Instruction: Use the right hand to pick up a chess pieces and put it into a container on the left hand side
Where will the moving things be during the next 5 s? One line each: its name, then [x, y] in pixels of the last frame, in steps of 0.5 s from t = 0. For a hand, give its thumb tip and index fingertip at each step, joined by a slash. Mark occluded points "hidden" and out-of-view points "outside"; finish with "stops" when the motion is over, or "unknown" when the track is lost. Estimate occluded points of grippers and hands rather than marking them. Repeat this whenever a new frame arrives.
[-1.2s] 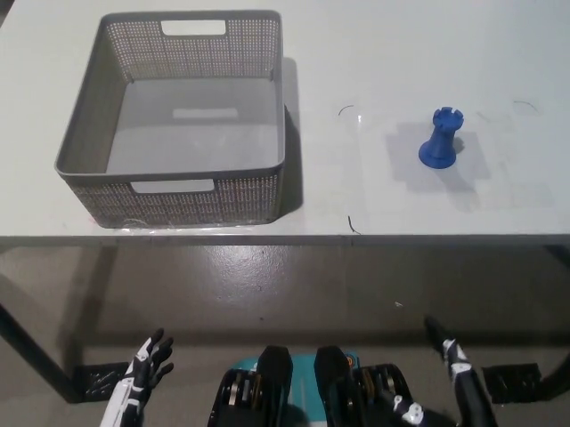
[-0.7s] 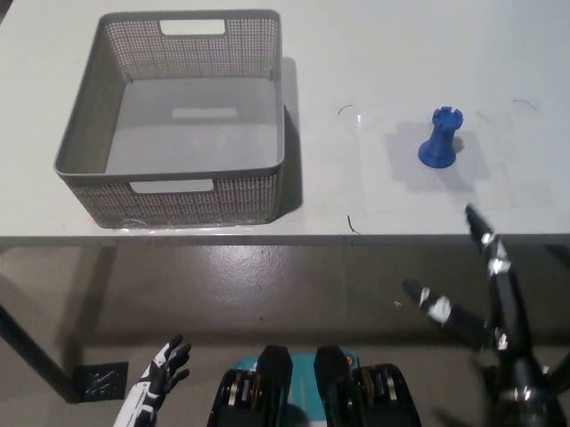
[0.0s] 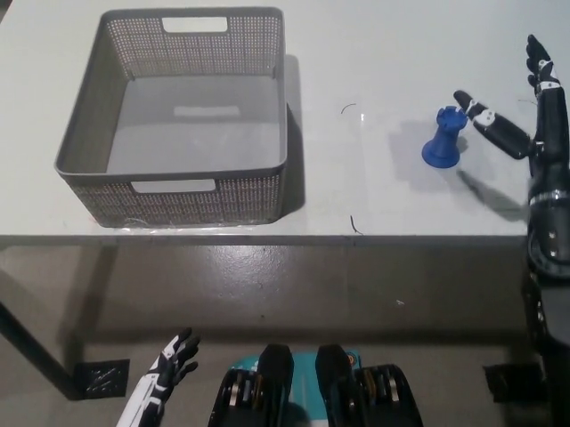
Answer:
blue rook chess piece: [442, 139] [442, 139] [442, 139] [442, 139] [442, 139] [442, 139] [442, 139] [460, 148] [469, 152] [452, 120] [374, 3]
left white and black robot hand: [165, 357]/[189, 328] [175, 350]/[200, 324] [175, 347]/[201, 320] [175, 348]/[201, 321] [175, 346]/[202, 319] [177, 343]/[204, 317] [181, 340]/[209, 313] [186, 334]/[215, 307] [186, 326]/[215, 299] [184, 322]/[214, 295] [184, 321]/[214, 295]
right black robot hand: [456, 93]/[531, 36] [446, 91]/[510, 52] [427, 88]/[484, 59] [417, 121]/[472, 95] [416, 128]/[467, 101] [417, 125]/[466, 101] [416, 125]/[463, 101] [439, 127]/[456, 113] [451, 126]/[451, 114] [449, 121]/[452, 105] outside

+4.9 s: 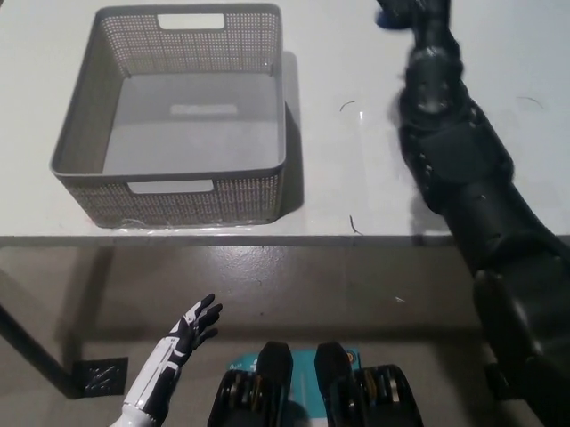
blue rook chess piece: [395, 4] [291, 1] [215, 60] [212, 105] [197, 167] [182, 173] stops
left white and black robot hand: [184, 321]/[214, 294] [183, 322]/[213, 296] [189, 324]/[218, 298] [190, 326]/[220, 301] [195, 327]/[224, 303] [197, 328]/[227, 304] [196, 330]/[226, 307] [184, 328]/[212, 305] [153, 316]/[180, 290] [132, 310]/[158, 280] [136, 311]/[162, 282]
right black robot hand: outside outside [171, 44]/[166, 12] [182, 79]/[189, 37] [166, 125]/[195, 69] [155, 104]/[195, 51] [188, 30]/[252, 0] [296, 73]/[372, 27] [392, 206]/[454, 120] [404, 310]/[456, 242] [413, 357]/[461, 291]

